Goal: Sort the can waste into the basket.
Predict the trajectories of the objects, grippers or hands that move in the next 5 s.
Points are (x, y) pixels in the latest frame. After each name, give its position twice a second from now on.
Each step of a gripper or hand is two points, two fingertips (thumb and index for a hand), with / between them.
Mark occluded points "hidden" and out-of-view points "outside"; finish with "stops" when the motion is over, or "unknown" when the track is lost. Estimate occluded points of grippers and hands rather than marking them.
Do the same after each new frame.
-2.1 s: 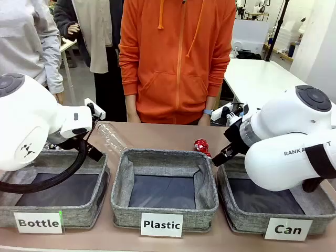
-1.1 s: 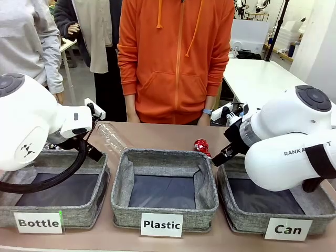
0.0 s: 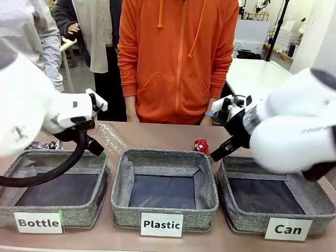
brown glass bottle: hidden (282, 132) (282, 132) (282, 132) (282, 132) (282, 132) (278, 104) (222, 88) (185, 96) (168, 96) (105, 128)
hand of person in orange on the left: (139, 128)/(135, 135) (139, 128)/(135, 136) (139, 128)/(134, 136) (138, 129)/(134, 136) (138, 128)/(134, 136) (138, 128)/(134, 135) (138, 128)/(133, 135) (140, 126)/(135, 133) (152, 111)/(148, 121) (169, 79)/(164, 104) (119, 115)/(98, 129)
hand of person in orange on the right: (200, 130)/(203, 138) (202, 131)/(205, 139) (204, 130)/(207, 138) (212, 129)/(217, 137) (245, 133)/(254, 139) (278, 137)/(292, 142) (273, 107)/(287, 105) (213, 84)/(231, 91) (178, 90)/(177, 105) (178, 91)/(180, 102) (185, 110)/(188, 112)
robot's left gripper: (103, 155)/(84, 143) (50, 140)/(38, 138) outside outside outside stops
robot's right gripper: (229, 147)/(212, 158) (292, 133)/(281, 129) outside outside outside outside (262, 131)/(244, 122) (319, 148)/(312, 135) outside outside outside

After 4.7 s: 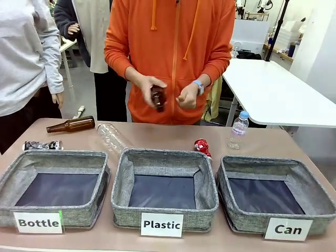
brown glass bottle: (158, 98) (69, 148) (63, 167) (59, 183) stops
small plastic bottle with blue cap: (238, 130) (238, 130) (238, 130) (238, 130) (238, 130) (238, 130) (238, 130) (238, 130) (238, 132) (230, 127) (212, 115)
hand of person in orange on the left: (166, 86)/(157, 108) (87, 134)/(59, 143) (81, 146)/(55, 154) (87, 145)/(66, 153) (126, 110)/(123, 116) (123, 124)/(119, 131) (121, 125)/(117, 132) (125, 125)/(121, 132) (129, 125)/(124, 133) stops
hand of person in orange on the right: (178, 100)/(177, 101) (189, 118)/(195, 119) (191, 122)/(196, 127) (191, 126)/(194, 133) (185, 127)/(189, 135) (184, 127)/(187, 134) (186, 125)/(190, 132) (200, 121)/(211, 125) (232, 127)/(245, 131) (227, 123)/(230, 135) (216, 110)/(213, 128)
robot's right gripper: outside outside/(318, 122) (256, 134)/(230, 131) (226, 131)/(202, 132) (246, 125)/(220, 123) (229, 129)/(206, 127) (219, 131)/(197, 129) (221, 143)/(199, 142) (215, 142)/(193, 140) (276, 159)/(248, 162) outside/(323, 172)

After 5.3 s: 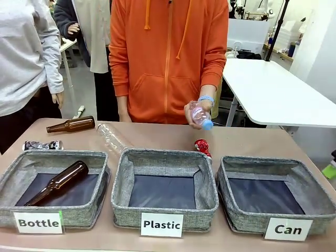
small plastic bottle with blue cap: (200, 115) (180, 160) (157, 201) (159, 194) (160, 203) stops
crushed red can: (203, 151) (203, 151) (203, 151) (203, 151) (203, 151) (203, 151) (203, 151) (203, 151) (203, 151) (205, 149) (233, 147)
hand of person in orange on the left: (131, 125)/(127, 132) (131, 123)/(127, 130) (132, 123)/(127, 130) (130, 124)/(126, 132) (124, 125)/(120, 133) (122, 126)/(118, 133) (120, 126)/(116, 133) (122, 127)/(118, 134) (125, 125)/(121, 132) (142, 121)/(137, 126) (138, 127)/(127, 133)
hand of person in orange on the right: (206, 109)/(198, 128) (203, 134)/(190, 157) (205, 131)/(187, 153) (190, 116)/(175, 123) (192, 128)/(196, 135) (183, 127)/(187, 134) (183, 128)/(187, 136) (185, 129)/(188, 136) (194, 129)/(198, 137) (200, 130)/(203, 137) (199, 130)/(202, 137)
robot's right gripper: outside/(327, 174) (325, 164)/(300, 159) (279, 141)/(256, 140) (301, 151)/(278, 147) (272, 144)/(248, 141) (225, 137)/(201, 137) (212, 142)/(190, 143) (210, 150)/(189, 150) (202, 154)/(198, 154) (202, 153)/(199, 153) (211, 142)/(211, 142)

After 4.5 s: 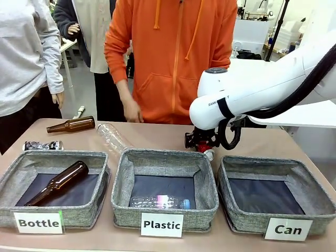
crushed red can: (205, 149) (233, 147) (260, 145) (281, 150) (290, 163) (294, 166) (290, 168) (283, 176) (275, 183) (269, 190) (269, 190)
large clear plastic bottle: (116, 142) (117, 141) (118, 141) (122, 133) (132, 119) (147, 128) (158, 150) (161, 163) (164, 176) (166, 186) (166, 186)
hand of person in orange on the left: (142, 121)/(137, 126) (138, 127)/(127, 133) (133, 134)/(117, 141) (126, 128)/(118, 141) (120, 108)/(133, 133) (134, 118)/(144, 145) (146, 138)/(151, 160) (150, 127)/(152, 145) (153, 117)/(153, 130) (152, 111)/(149, 120) (132, 121)/(128, 129)
hand of person in orange on the right: (200, 130)/(203, 137) (199, 130)/(202, 137) (198, 130)/(201, 137) (197, 130)/(200, 138) (196, 130)/(199, 137) (196, 129)/(199, 137) (197, 128)/(200, 136) (196, 128)/(199, 136) (195, 128)/(198, 136) (193, 128)/(196, 135) (187, 128)/(190, 135)
robot's right gripper: (202, 153)/(199, 153) (211, 142)/(211, 142) (243, 140)/(243, 140) (267, 156)/(267, 156) (278, 180)/(278, 180) (285, 182)/(285, 182) (280, 173)/(292, 187) (279, 170)/(294, 188) (277, 169)/(289, 187) (283, 175)/(285, 173) (292, 163)/(299, 135)

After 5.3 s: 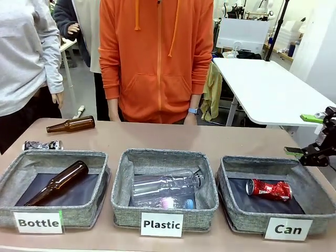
brown glass bottle: (73, 125) (73, 125) (73, 125) (73, 125) (73, 125) (74, 125) (76, 123) (86, 120) (108, 116) (72, 134) (59, 156)
hand of person in orange on the left: (121, 126)/(117, 133) (122, 127)/(118, 134) (120, 126)/(115, 133) (107, 122)/(96, 128) (94, 119)/(76, 123) (84, 116)/(60, 120) (81, 121)/(58, 126) (85, 121)/(66, 128) (101, 110)/(94, 124) (69, 123)/(51, 143) (61, 143)/(35, 158)
hand of person in orange on the right: (184, 128)/(187, 135) (185, 128)/(189, 136) (186, 129)/(190, 137) (189, 130)/(192, 138) (191, 131)/(195, 139) (194, 132)/(197, 140) (194, 132)/(197, 140) (194, 132)/(197, 140) (194, 131)/(197, 139) stops
robot's left gripper: outside outside outside outside outside (28, 109)/(24, 110) outside outside outside outside outside
robot's right gripper: (287, 148)/(300, 118) (286, 155)/(296, 124) stops

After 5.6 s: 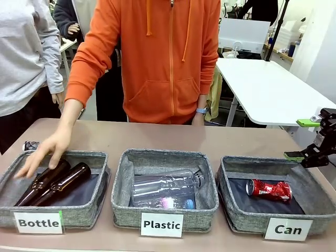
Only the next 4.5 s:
brown glass bottle: (62, 185) (67, 187) (71, 189) (74, 191) stops
hand of person in orange on the left: (52, 167)/(16, 176) (76, 152)/(52, 160) (101, 137)/(88, 145) (120, 125)/(116, 132) (119, 126)/(115, 133) (120, 126)/(116, 133) (123, 126)/(119, 133) (128, 126)/(124, 133) (133, 126)/(129, 133) (137, 125)/(133, 133)
hand of person in orange on the right: (192, 128)/(195, 135) (187, 128)/(191, 136) (183, 128)/(187, 136) (180, 129)/(184, 137) (182, 129)/(186, 137) (184, 129)/(187, 136) (186, 128)/(190, 136) (191, 129)/(194, 137) (195, 130)/(198, 137) (195, 130)/(198, 138)
robot's left gripper: outside outside outside outside outside (23, 111)/(34, 98) (29, 126)/(43, 109) (35, 127)/(47, 110) (38, 131)/(50, 115) (50, 146)/(61, 131)

